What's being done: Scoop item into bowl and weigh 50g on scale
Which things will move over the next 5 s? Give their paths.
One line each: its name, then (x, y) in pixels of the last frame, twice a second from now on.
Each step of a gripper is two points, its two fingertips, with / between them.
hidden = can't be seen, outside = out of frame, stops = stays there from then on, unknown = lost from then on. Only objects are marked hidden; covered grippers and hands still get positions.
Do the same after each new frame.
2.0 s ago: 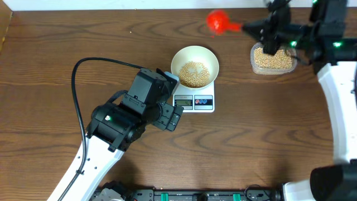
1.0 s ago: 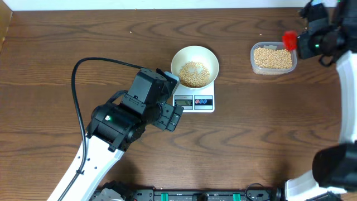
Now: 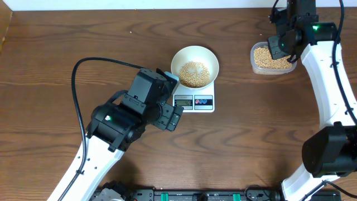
red measuring scoop: hidden hidden hidden (269, 55) (271, 52) (274, 49) (266, 39) (239, 33) (206, 47) (203, 52) (202, 51)
robot's right gripper: (280, 46)/(280, 46) (278, 50)/(278, 50) (267, 50)/(267, 50) (272, 52)/(272, 52) (283, 50)/(283, 50) (288, 49)/(288, 49) (290, 39)/(290, 39) (253, 28)/(253, 28) (222, 48)/(222, 48) (216, 51)/(216, 51) (217, 46)/(217, 46)

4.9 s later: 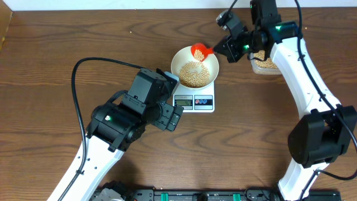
red measuring scoop: (201, 51) (206, 50) (205, 50) (204, 51) (204, 51) (199, 50) (199, 51) (201, 52) (200, 59) (198, 58) (197, 58)

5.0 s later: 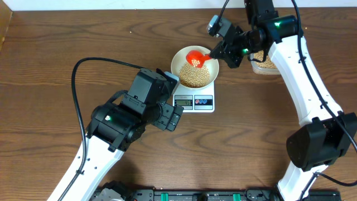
red measuring scoop: (197, 58) (197, 58) (197, 57) (197, 57) (197, 57) (198, 55) (200, 51) (202, 47) (250, 38) (281, 51) (281, 58)
robot's right gripper: (212, 54)/(212, 54) (212, 53)/(212, 53) (212, 53)/(212, 53) (212, 53)/(212, 53) (212, 53)/(212, 53) (208, 54)/(208, 54) (211, 52)/(211, 52) (214, 47)/(214, 47) (267, 31)/(267, 31) (292, 47)/(292, 47) (281, 53)/(281, 53)

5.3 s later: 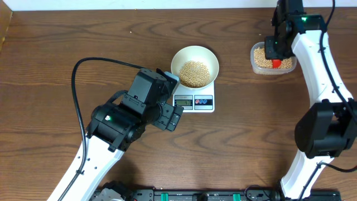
red measuring scoop: (277, 60) (271, 57) (271, 56) (271, 54) (272, 54) (273, 53) (273, 51) (274, 49) (264, 39) (249, 25) (221, 33)
robot's right gripper: (276, 53)/(276, 53) (269, 50)/(269, 50) (274, 50)/(274, 50) (278, 49)/(278, 49) (283, 49)/(283, 49) (286, 50)/(286, 50) (287, 44)/(287, 44) (288, 46)/(288, 46) (290, 47)/(290, 47) (267, 26)/(267, 26) (230, 35)/(230, 35)

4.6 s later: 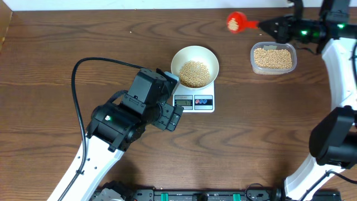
red measuring scoop: (240, 23) (216, 36) (202, 45) (202, 48) (202, 49) (201, 49) (203, 49) (204, 49) (204, 49) (202, 50) (201, 52)
robot's right gripper: (258, 25)/(258, 25) (225, 40)/(225, 40) (223, 45)/(223, 45) (223, 46)/(223, 46) (223, 47)/(223, 47) (223, 46)/(223, 46) (224, 47)/(224, 47) (224, 47)/(224, 47) (224, 47)/(224, 47) (224, 47)/(224, 47) (222, 50)/(222, 50)

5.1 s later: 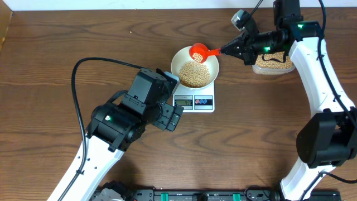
red measuring scoop: (202, 52) (201, 55) (201, 56) (202, 55) (204, 54) (209, 51) (227, 43) (261, 43) (276, 44) hidden hidden
robot's right gripper: (223, 50)/(223, 50) (222, 51)/(222, 51) (222, 53)/(222, 53) (223, 52)/(223, 52) (224, 51)/(224, 51) (226, 49)/(226, 49) (247, 42)/(247, 42) (286, 44)/(286, 44) (292, 42)/(292, 42) (291, 46)/(291, 46) (290, 46)/(290, 46)

